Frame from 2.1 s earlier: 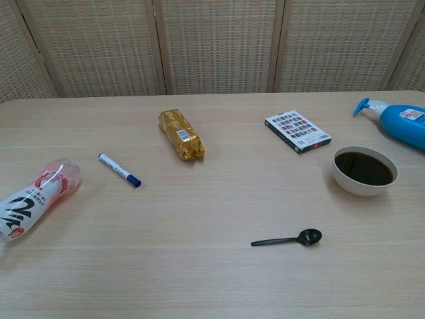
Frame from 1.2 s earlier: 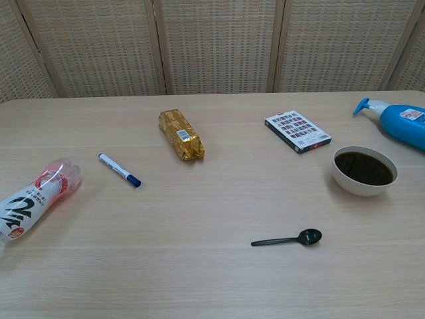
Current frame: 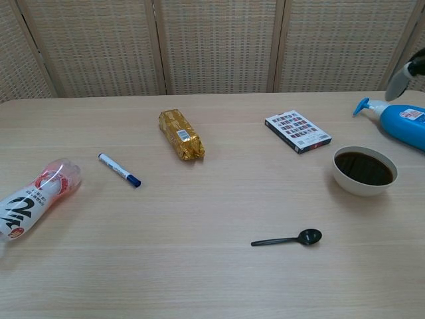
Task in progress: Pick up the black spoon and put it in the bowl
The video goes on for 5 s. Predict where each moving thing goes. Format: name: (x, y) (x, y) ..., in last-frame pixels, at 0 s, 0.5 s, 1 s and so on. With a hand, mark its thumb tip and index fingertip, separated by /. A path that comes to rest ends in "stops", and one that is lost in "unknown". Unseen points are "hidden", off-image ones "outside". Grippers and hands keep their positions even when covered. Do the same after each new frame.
right robot hand: (424, 136)/(388, 100) (381, 175)/(335, 140) (346, 196)/(312, 170) (314, 210)/(299, 195) (301, 219)/(287, 206) (290, 229)/(278, 216) (284, 235)/(273, 224) (281, 241)/(271, 230) (281, 245)/(272, 237) (277, 245)/(270, 240) (275, 245)/(270, 242)

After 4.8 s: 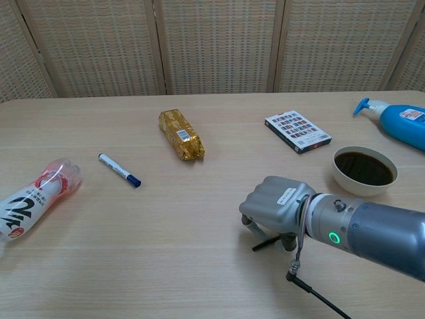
black plastic spoon: (284, 235) (280, 234) (281, 234) (282, 228) (283, 207) (289, 173) (311, 154) (339, 159) (353, 166) (361, 168) (363, 168)
right robot hand: (275, 245)/(269, 241) (276, 245)/(272, 243) (278, 245)/(273, 245) (278, 239)/(274, 240) (276, 216)/(274, 217) (278, 178)/(274, 177) (303, 151)/(300, 148) (331, 156)/(327, 153) (343, 162)/(340, 158) (350, 163)/(347, 159) (354, 164)/(351, 160)

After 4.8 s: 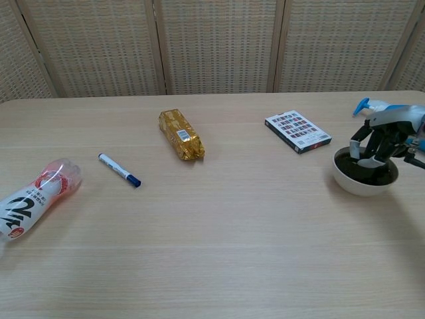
black plastic spoon: (367, 168) (355, 169) (360, 166) (350, 168) (352, 170) (353, 171) stops
right robot hand: (357, 163)/(355, 159) (346, 165)/(343, 161) (350, 160)/(347, 156) (340, 166)/(337, 162) (341, 168)/(338, 164) (345, 170)/(341, 164) (347, 172)/(342, 159) (354, 141)/(349, 124) (394, 108)/(391, 85) outside outside

